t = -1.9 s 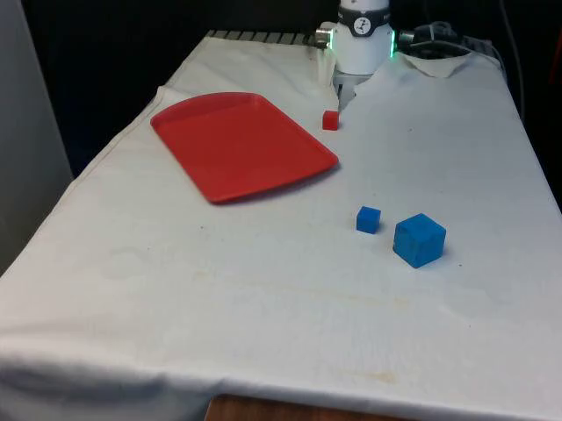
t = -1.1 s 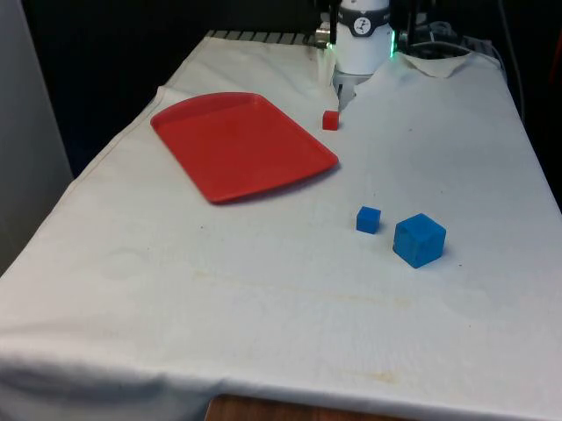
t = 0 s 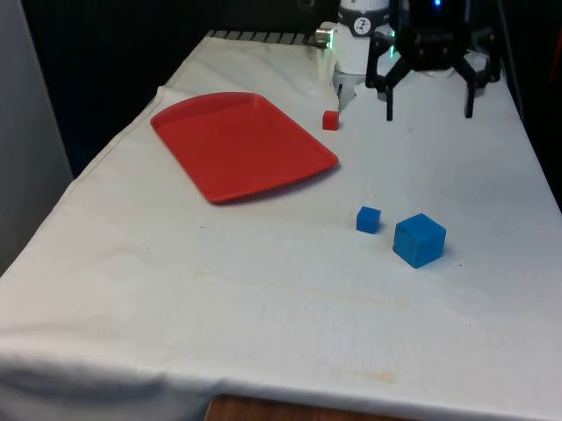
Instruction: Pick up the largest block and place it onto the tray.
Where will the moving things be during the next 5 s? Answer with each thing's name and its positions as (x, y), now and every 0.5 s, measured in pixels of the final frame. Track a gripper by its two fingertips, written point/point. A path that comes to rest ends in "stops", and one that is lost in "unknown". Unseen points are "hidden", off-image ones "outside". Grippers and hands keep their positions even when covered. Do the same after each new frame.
large blue cube: (419, 240) (419, 240) (419, 240) (419, 240) (419, 240) (419, 240) (419, 240) (419, 240) (419, 238) (418, 219) (414, 186)
black two-finger gripper: (389, 119)/(468, 117) (406, 147)/(483, 146) (414, 180)/(489, 181) (404, 197)/(477, 203) (395, 211)/(465, 223) (388, 217)/(455, 233) (384, 224)/(449, 244) (388, 232)/(449, 253) (394, 237)/(439, 253) (394, 221)/(434, 235) (389, 188)/(431, 201)

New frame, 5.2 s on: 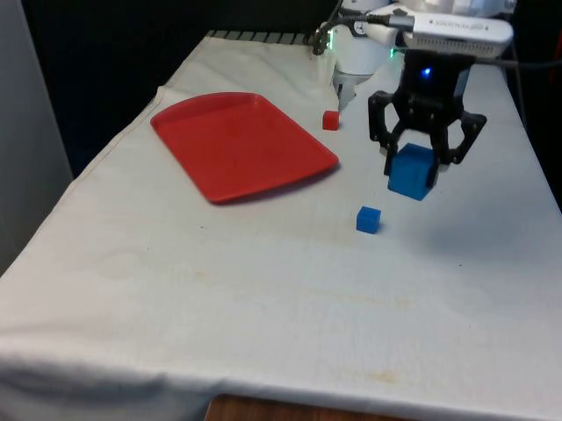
large blue cube: (413, 172) (391, 152) (369, 135) (345, 130) (322, 124) (299, 120) (281, 121) (262, 120) (250, 119) (243, 119) (243, 120)
black two-finger gripper: (387, 174)/(429, 186) (366, 154)/(406, 166) (344, 138)/(382, 150) (322, 132)/(357, 144) (299, 127)/(333, 139) (277, 123)/(309, 134) (259, 123)/(290, 134) (241, 121)/(270, 132) (230, 119)/(257, 130) (224, 118)/(250, 129) (224, 119)/(250, 131)

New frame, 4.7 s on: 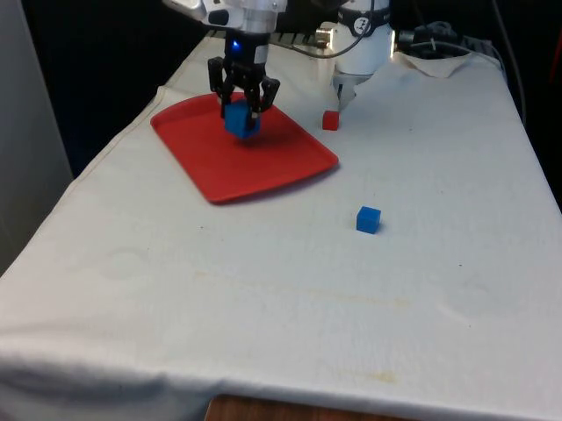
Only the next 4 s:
large blue cube: (242, 119) (243, 121) (246, 126) (243, 132) stops
black two-finger gripper: (223, 118)/(249, 130) (225, 119)/(250, 132) (227, 124)/(254, 137) (222, 119)/(259, 136) (219, 115)/(261, 133) (217, 111)/(258, 129) (211, 109)/(254, 126) (205, 109)/(250, 127) (203, 111)/(249, 131)

